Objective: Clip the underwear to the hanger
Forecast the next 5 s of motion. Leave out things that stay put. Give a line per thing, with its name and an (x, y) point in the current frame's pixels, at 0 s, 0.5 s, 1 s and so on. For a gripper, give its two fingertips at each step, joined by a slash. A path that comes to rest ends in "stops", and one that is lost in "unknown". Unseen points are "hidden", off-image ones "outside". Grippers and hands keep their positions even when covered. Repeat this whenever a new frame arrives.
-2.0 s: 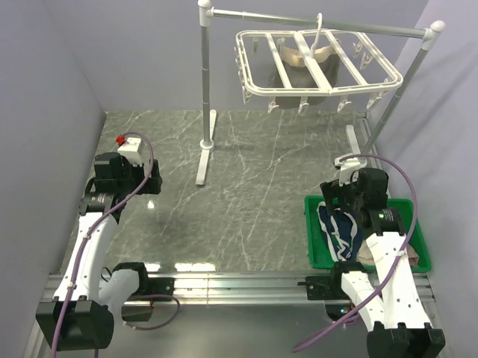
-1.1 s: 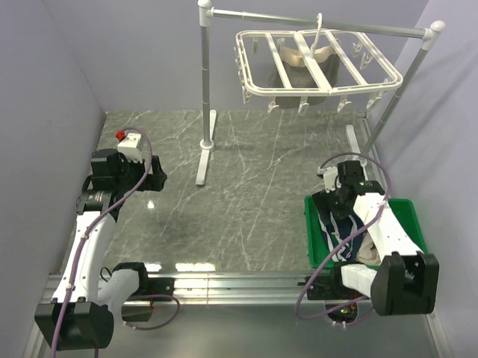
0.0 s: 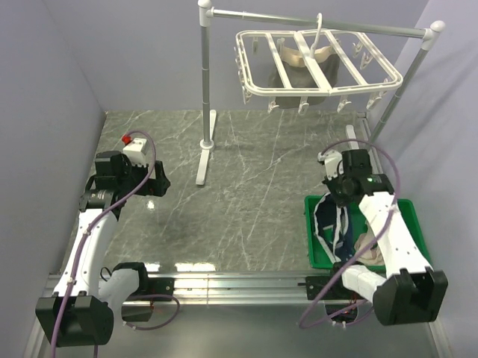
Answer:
navy underwear with white trim: (334, 226) (315, 194) (270, 206) (245, 217) (239, 219) (239, 219) (239, 219) (239, 219) (238, 219) (237, 219) (246, 216)
robot's left gripper: (145, 179)/(169, 183) (150, 176)/(173, 181) (153, 171)/(174, 175) (153, 171)/(172, 176) (189, 202)/(199, 218) (196, 210)/(203, 218) (174, 192)/(185, 195) (174, 191)/(185, 194) (173, 191)/(185, 194) (174, 191)/(184, 194) (185, 193)/(194, 197)
robot's right gripper: (338, 200)/(338, 200) (321, 175)/(321, 175) (272, 183)/(272, 183) (234, 225)/(241, 205) (257, 227)/(264, 216) (256, 218)/(261, 212) (236, 225)/(239, 218) (235, 234)/(237, 227) (236, 228)/(236, 228) (233, 200)/(233, 200) (267, 198)/(267, 198)

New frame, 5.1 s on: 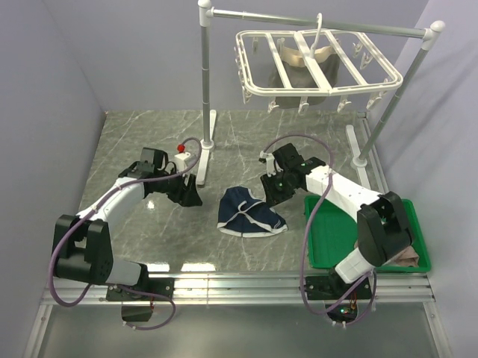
navy underwear with white trim: (249, 215) (249, 215) (249, 215) (249, 214) (249, 204) (257, 197) (264, 196) (264, 196) (264, 196) (263, 196) (252, 205)
white clip hanger: (316, 64) (316, 64) (316, 64) (316, 64) (316, 64) (321, 61) (324, 61) (323, 68) (326, 60) (324, 68) (326, 61)
grey underwear with beige waistband: (305, 76) (305, 76) (305, 76) (305, 76) (305, 76) (298, 66) (290, 62) (288, 81) (291, 62) (293, 92) (310, 64)
robot's left gripper: (192, 197)/(202, 203) (187, 193)/(196, 196) (185, 192)/(196, 196) (185, 192)/(196, 195) (190, 192)/(200, 199) (210, 200)/(219, 211) (241, 208)/(246, 226) (265, 203)/(265, 219) (267, 209)/(267, 222) (260, 208)/(260, 208) (242, 193)/(242, 193)
robot's right gripper: (268, 205)/(273, 203) (253, 210)/(256, 205) (253, 227)/(257, 218) (249, 213)/(249, 212) (249, 183)/(249, 183) (278, 164)/(278, 164) (282, 174)/(282, 174) (286, 180)/(286, 180) (287, 183)/(287, 183) (287, 186)/(287, 186) (275, 204)/(275, 204)

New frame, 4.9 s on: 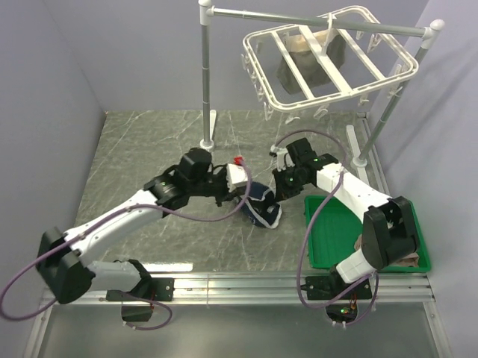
navy underwear with white trim: (255, 203) (230, 218) (222, 213) (216, 211) (211, 210) (217, 197) (232, 200) (236, 220) (232, 222) stops
grey underwear with beige waistband: (311, 61) (308, 82) (322, 77) (324, 77) (326, 82) (328, 79) (326, 81) (323, 79) (317, 78) (312, 78) (308, 77)
robot's left gripper: (246, 193)/(246, 193) (220, 184)/(220, 184) (203, 180)/(203, 180) (199, 179)/(199, 179) (197, 180)/(197, 180) (186, 173)/(186, 173) (189, 178)/(189, 178) (201, 197)/(201, 197) (187, 182)/(196, 189) (195, 201)/(201, 205) (201, 158)/(215, 178)
robot's right gripper: (277, 200)/(277, 200) (269, 205)/(277, 199) (265, 218)/(276, 209) (255, 215)/(265, 214) (245, 209)/(250, 209) (256, 196)/(256, 196) (277, 199)/(277, 199) (275, 209)/(275, 209) (267, 203)/(275, 194) (265, 220)/(268, 217) (268, 195)/(280, 182)

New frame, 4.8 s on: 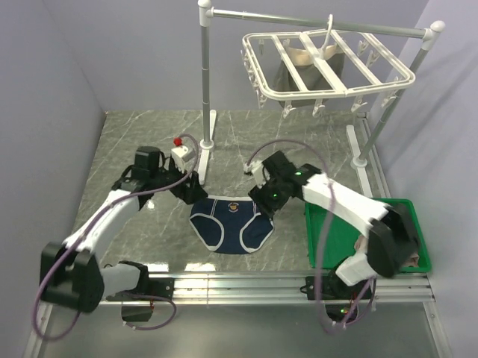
grey underwear with beige waistband: (309, 76) (305, 79) (301, 73) (299, 72) (299, 72) (304, 77) (313, 77) (319, 78) (324, 79) stops
robot's left gripper: (194, 181)/(208, 195) (247, 151)/(257, 179) (296, 142)/(310, 163) (300, 116)/(312, 127) (279, 100)/(290, 108) (252, 90)/(263, 94) (232, 116)/(251, 127) (283, 145)/(299, 167) (291, 120)/(312, 139) (280, 119)/(298, 135) (289, 116)/(308, 132)
robot's right gripper: (263, 214)/(273, 203) (294, 186)/(311, 169) (326, 153)/(350, 148) (329, 134)/(348, 134) (331, 136)/(349, 132) (343, 123)/(364, 120) (363, 90)/(388, 87) (338, 113)/(358, 110) (336, 120)/(357, 115) (329, 124)/(344, 120) (327, 124)/(339, 121)

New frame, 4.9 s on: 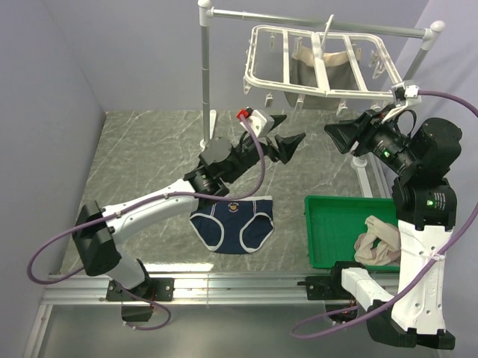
robot's left gripper: (287, 117)/(305, 133) (300, 102)/(319, 115) (307, 104)/(310, 107) (307, 108)/(309, 111) (308, 112)/(310, 115) (307, 114)/(309, 117) (303, 116)/(308, 125) (304, 119)/(305, 121) stops
robot's right gripper: (327, 125)/(339, 122) (328, 124)/(340, 122) (328, 119)/(337, 118) (314, 114)/(322, 113) (313, 108)/(318, 109) (311, 107)/(311, 107) (311, 107)/(311, 107) (305, 109)/(314, 109) (298, 110)/(312, 110) (305, 109)/(320, 111) (300, 111)/(308, 111)

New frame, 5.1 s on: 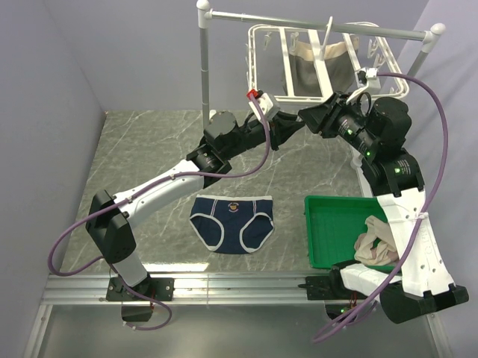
navy underwear with white trim: (232, 223) (232, 223) (232, 223) (232, 223) (232, 223) (233, 223) (245, 222) (268, 180) (274, 175) (289, 164) (291, 161)
grey underwear with beige waistband: (321, 69) (329, 69) (329, 69) (329, 69) (331, 69) (329, 67) (330, 68) (329, 68) (329, 70) stops
robot's left gripper: (303, 120)/(304, 123) (299, 118)/(308, 132) (237, 158)/(248, 173) (192, 203)/(212, 203) (191, 203)/(213, 202) (202, 205)/(216, 206) (228, 199)/(228, 199) (259, 167)/(259, 167) (273, 149)/(273, 149) (288, 140)/(288, 140) (291, 134)/(291, 134)

